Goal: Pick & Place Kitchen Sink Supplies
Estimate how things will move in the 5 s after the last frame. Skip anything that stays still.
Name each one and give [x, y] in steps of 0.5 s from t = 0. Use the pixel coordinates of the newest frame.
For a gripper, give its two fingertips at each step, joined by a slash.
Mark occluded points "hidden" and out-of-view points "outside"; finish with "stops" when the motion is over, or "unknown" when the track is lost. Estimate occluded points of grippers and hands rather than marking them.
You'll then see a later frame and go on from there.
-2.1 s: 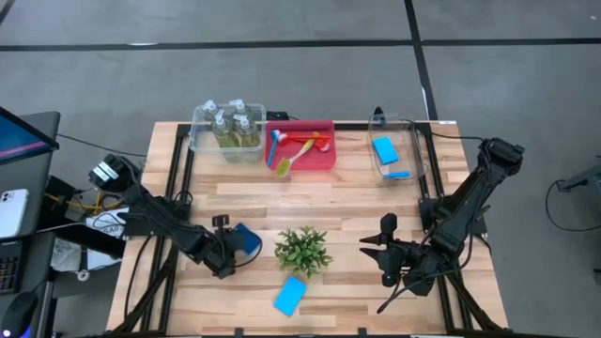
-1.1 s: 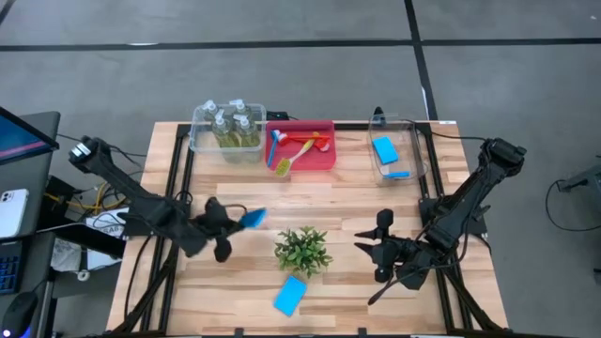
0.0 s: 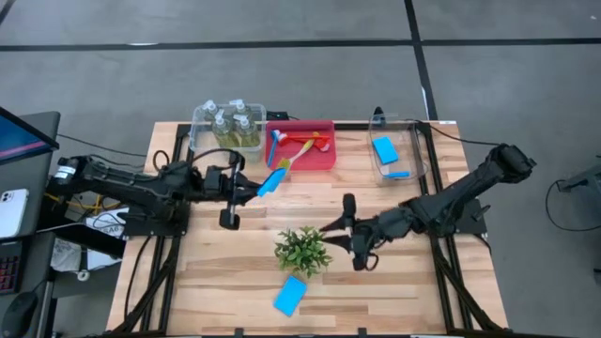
blue sponge: [271, 182] [287, 194] [285, 207] [284, 218] [285, 226] [288, 226] [290, 223] [292, 220] [314, 199] [366, 151] [390, 132]
robot's left gripper: [266, 188]/[266, 189] [281, 199]/[281, 199] [278, 211]/[278, 211] [277, 219]/[277, 219] [277, 226]/[277, 227] [280, 227]/[279, 227] [280, 224]/[280, 224] [284, 217]/[283, 219] [288, 202]/[285, 213] stops
robot's right gripper: [330, 236]/[329, 228] [325, 229]/[324, 221] [314, 233]/[313, 225] [313, 229]/[314, 211] [310, 232]/[310, 211] [300, 229]/[302, 208] [301, 223]/[302, 216] [301, 220]/[301, 220] [311, 201]/[311, 201] [373, 150]/[373, 150] [397, 136]/[399, 136]

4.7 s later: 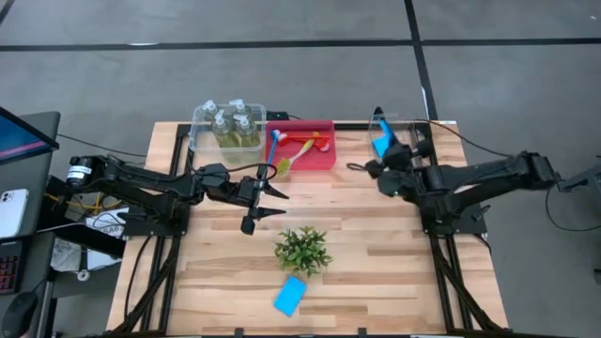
blue sponge: [387, 131] [392, 132] [390, 154] [386, 158] stops
robot's left gripper: [289, 199]/[286, 212] [289, 199]/[286, 211] [289, 199]/[286, 211] [289, 199]/[286, 211] [289, 199]/[286, 211] [289, 199]/[286, 211] [289, 199]/[286, 211] [289, 199]/[286, 211] [281, 226]/[278, 239] [272, 252]/[271, 263] [273, 267]/[276, 273]
robot's right gripper: [390, 138]/[390, 138] [394, 137]/[398, 136] [389, 139]/[400, 135] [384, 142]/[396, 136] [346, 175]/[351, 163] [356, 250]/[351, 238] [353, 262]/[347, 250] [333, 268]/[329, 257] [333, 262]/[330, 252] [330, 245]/[330, 235] [331, 238]/[331, 229]

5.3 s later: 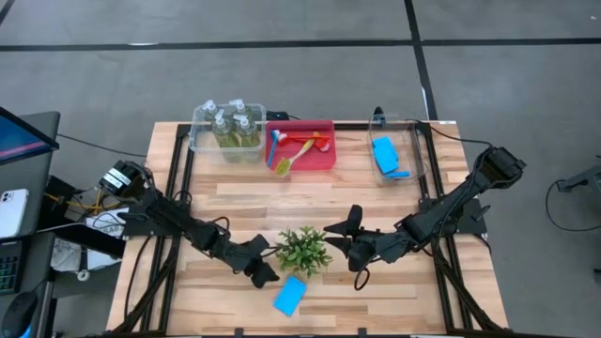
robot's left gripper: [274, 274]/[278, 279] [277, 274]/[281, 279] [278, 282]/[282, 287] [278, 283]/[282, 288] [276, 284]/[280, 289] [281, 290]/[284, 296] [279, 291]/[283, 297] [279, 290]/[283, 296] [277, 284]/[281, 290] [278, 283]/[283, 289] [275, 290]/[280, 296]

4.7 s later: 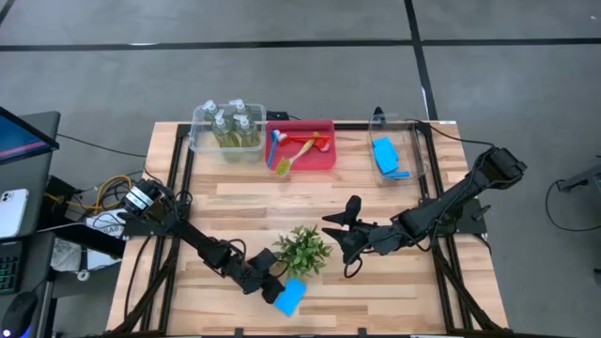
robot's left gripper: [277, 285]/[282, 291] [275, 292]/[279, 297] [275, 289]/[280, 295] [275, 291]/[279, 295] [276, 294]/[277, 295] [276, 294]/[276, 294] [265, 276]/[265, 276] [269, 280]/[271, 283] [279, 294]/[283, 300] [282, 298]/[286, 302] [272, 293]/[276, 297]

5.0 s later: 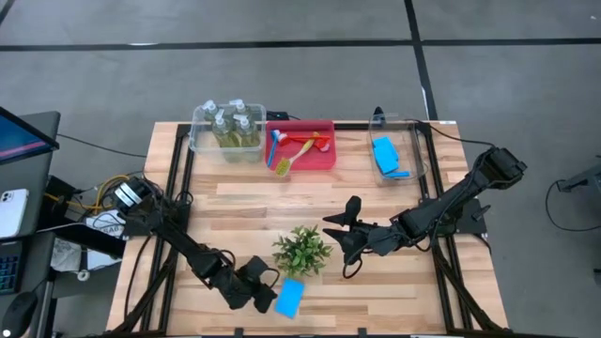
robot's left gripper: [272, 293]/[276, 297] [280, 298]/[285, 303] [282, 295]/[287, 299] [282, 296]/[282, 296] [272, 292]/[272, 292] [272, 279]/[272, 279] [265, 268]/[265, 269] [274, 255]/[274, 255] stops
robot's right gripper: [328, 229]/[329, 219] [328, 229]/[329, 219] [328, 229]/[329, 219] [328, 229]/[329, 219] [328, 227]/[329, 216] [338, 205]/[345, 194] [345, 254]/[346, 245] [350, 289]/[347, 283] [342, 299]/[339, 294] [327, 307]/[322, 303] [320, 311]/[315, 309]

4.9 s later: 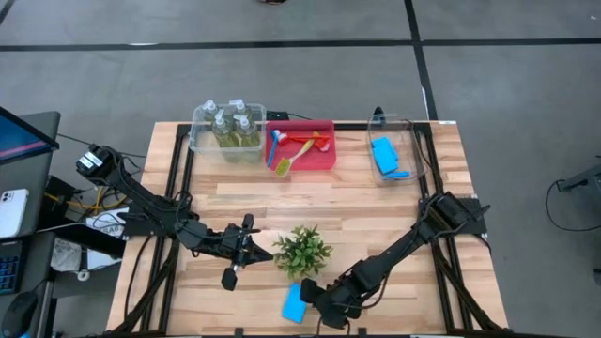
blue sponge: [296, 303] [296, 303] [296, 303] [296, 303] [297, 304] [297, 304] [302, 307] [317, 314] [322, 276] [329, 193] [356, 171]
robot's right gripper: [323, 313]/[317, 310] [315, 306]/[310, 303] [313, 305]/[308, 303] [312, 308]/[307, 306] [311, 307]/[308, 305] [309, 303]/[309, 303] [317, 307]/[317, 307] [338, 312]/[338, 312] [345, 275]/[345, 275] [347, 197]/[347, 197] [367, 141]/[367, 141]

